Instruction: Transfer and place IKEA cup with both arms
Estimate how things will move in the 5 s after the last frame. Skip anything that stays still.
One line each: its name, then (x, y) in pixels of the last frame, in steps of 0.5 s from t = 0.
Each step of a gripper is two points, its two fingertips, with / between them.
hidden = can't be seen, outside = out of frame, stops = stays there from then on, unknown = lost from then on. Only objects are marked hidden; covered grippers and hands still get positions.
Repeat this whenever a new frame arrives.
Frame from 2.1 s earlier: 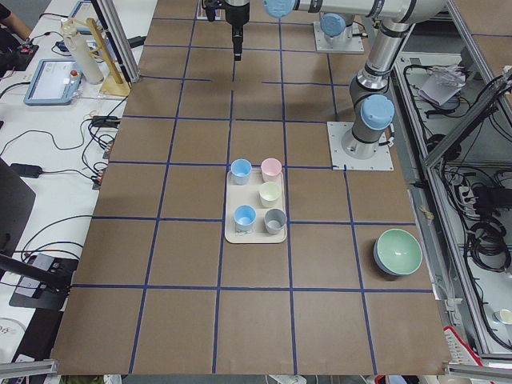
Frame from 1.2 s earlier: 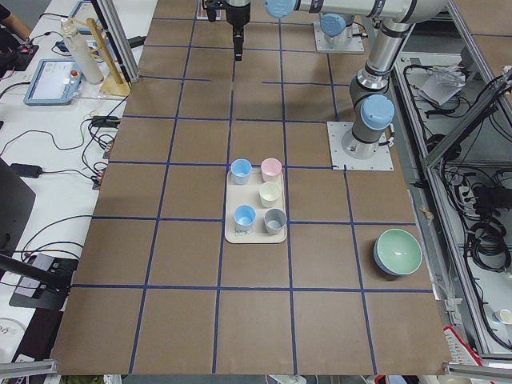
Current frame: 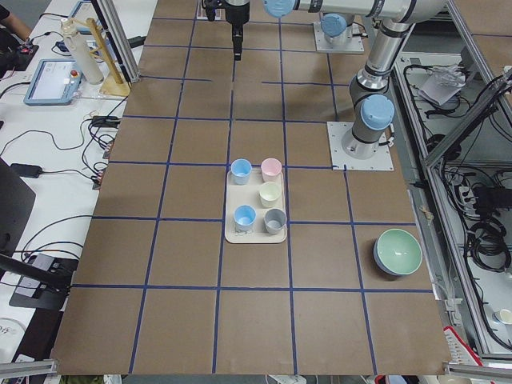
robot's left gripper: (237, 60)/(237, 44) (237, 60)/(237, 44) (237, 60)/(237, 44) (237, 60)/(237, 43) (236, 58)/(236, 41) (233, 64)/(233, 41) (230, 63)/(228, 37) (225, 33)/(222, 5) (226, 16)/outside (228, 5)/outside outside
robot's right gripper: outside outside outside outside outside outside outside (226, 0)/outside outside outside outside

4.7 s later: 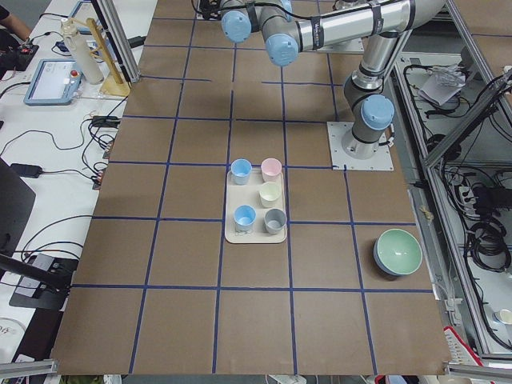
yellow cup: hidden hidden hidden hidden hidden hidden hidden hidden (221, 86) (227, 129) (233, 165)
robot's left gripper: outside outside outside outside outside outside outside (220, 24)/(220, 23) (221, 77)/(221, 76) (228, 131)/(228, 131) (238, 166)/(238, 166)

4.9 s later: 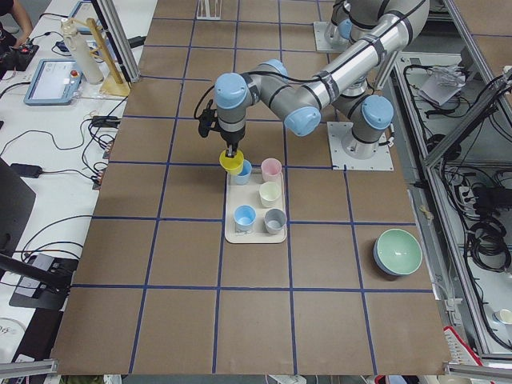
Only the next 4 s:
yellow cup: (232, 162) (237, 172) (242, 181) (247, 191) stops
robot's left gripper: (236, 160)/(236, 159) (240, 178)/(240, 177) (245, 188)/(245, 186) (246, 191)/(248, 172) (254, 159)/(253, 137) (260, 106)/(255, 87) (252, 75)/(250, 59) (250, 68)/(249, 52) (250, 67)/(248, 50)

